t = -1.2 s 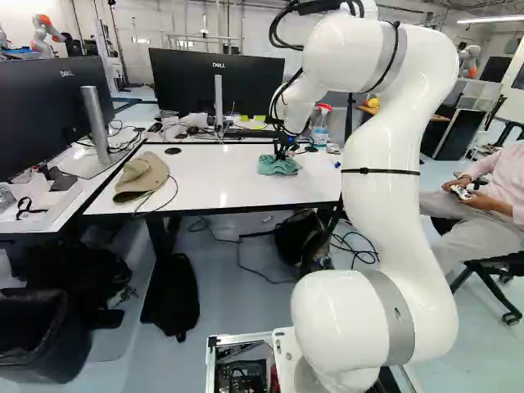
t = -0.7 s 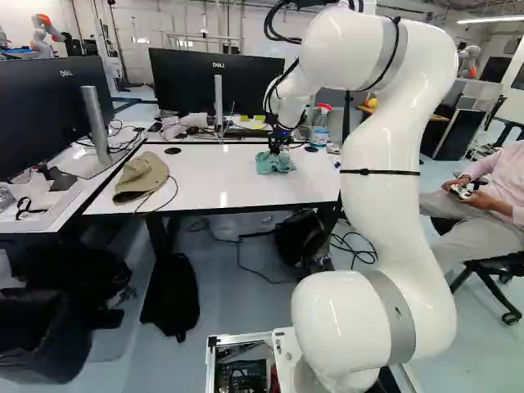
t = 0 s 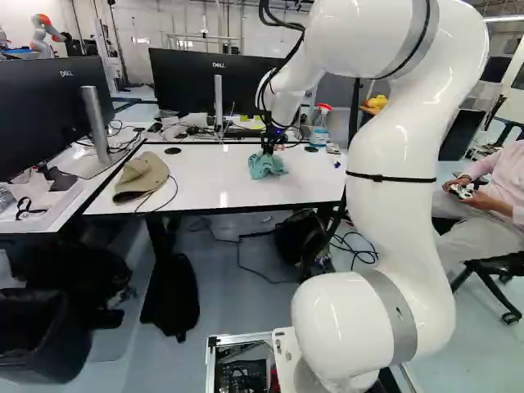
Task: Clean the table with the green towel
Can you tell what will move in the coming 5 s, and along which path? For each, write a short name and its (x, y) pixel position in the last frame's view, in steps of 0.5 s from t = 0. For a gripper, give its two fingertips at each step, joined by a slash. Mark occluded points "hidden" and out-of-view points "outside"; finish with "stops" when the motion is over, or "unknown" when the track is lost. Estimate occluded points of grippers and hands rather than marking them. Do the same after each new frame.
green towel: (267, 165) (269, 170) (269, 171) (267, 170) (256, 164) (244, 164) (233, 166) (226, 169) (224, 173) stops
robot's right gripper: (265, 157)/(266, 157) (266, 162)/(268, 162) (267, 164)/(268, 164) (265, 160)/(267, 160) (255, 153)/(256, 153) (243, 153)/(244, 153) (231, 154)/(232, 154) (222, 156)/(226, 156) (212, 154)/(236, 156) (215, 152)/(247, 155) (228, 152)/(260, 155)

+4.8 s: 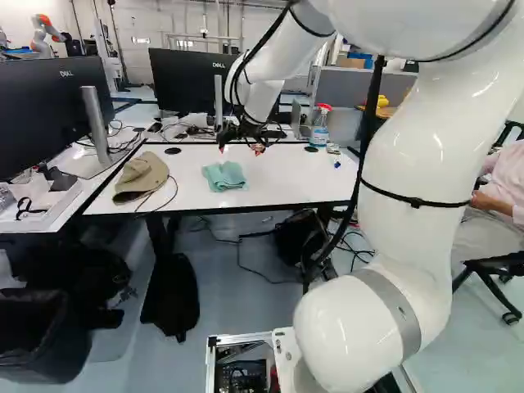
robot's right gripper: (223, 152)/(255, 155) (236, 152)/(267, 156) (248, 152)/(279, 157) (257, 152)/(288, 158) (258, 153)/(289, 159) (260, 156)/(291, 161) (263, 160)/(294, 164) (266, 165)/(298, 168) (268, 171)/(301, 172) (269, 176)/(303, 176) (269, 179)/(304, 178)

